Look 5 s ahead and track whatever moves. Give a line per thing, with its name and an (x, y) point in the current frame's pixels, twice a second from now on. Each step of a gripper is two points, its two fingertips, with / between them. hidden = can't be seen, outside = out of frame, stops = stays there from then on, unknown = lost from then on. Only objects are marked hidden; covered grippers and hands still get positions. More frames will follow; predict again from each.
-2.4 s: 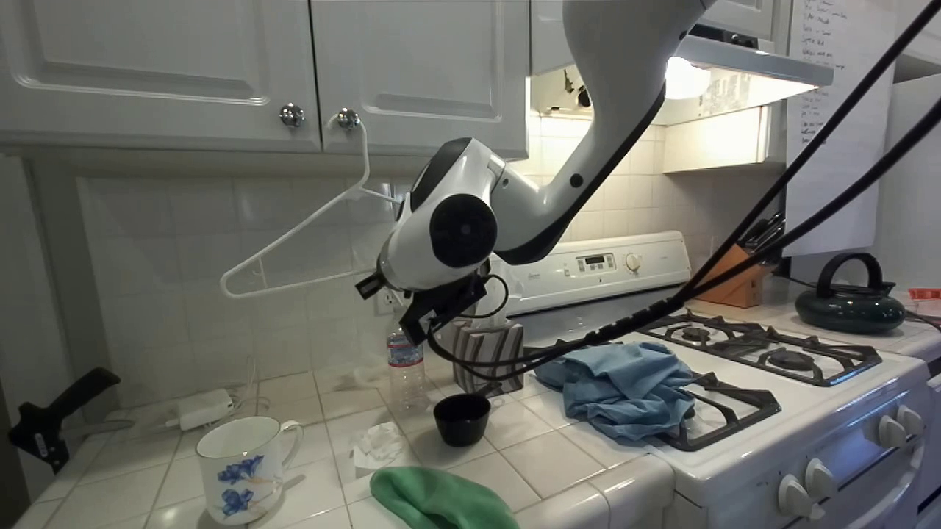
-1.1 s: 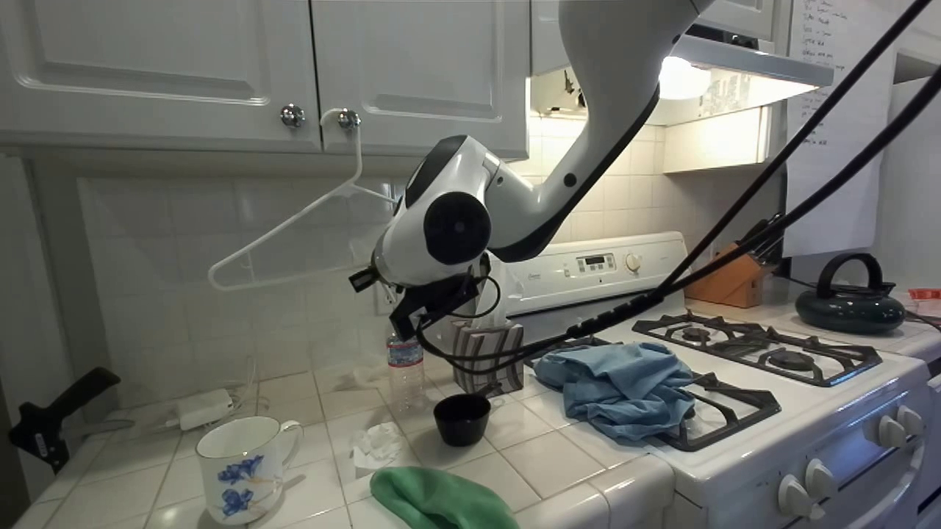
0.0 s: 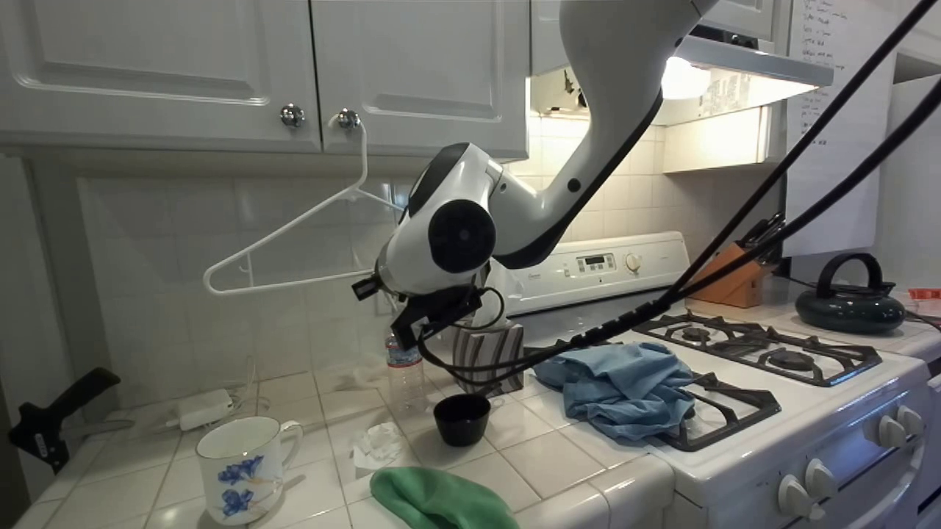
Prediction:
gripper: (380, 282)/(376, 284) (389, 282)/(385, 284) (393, 286)/(389, 288) (391, 288)/(387, 290) (399, 285)/(383, 292) (410, 279)/(371, 297) (410, 290)/(364, 309) (469, 297)/(430, 313) (560, 389)/(531, 424) (607, 438)/(584, 489) (552, 350)/(517, 379)

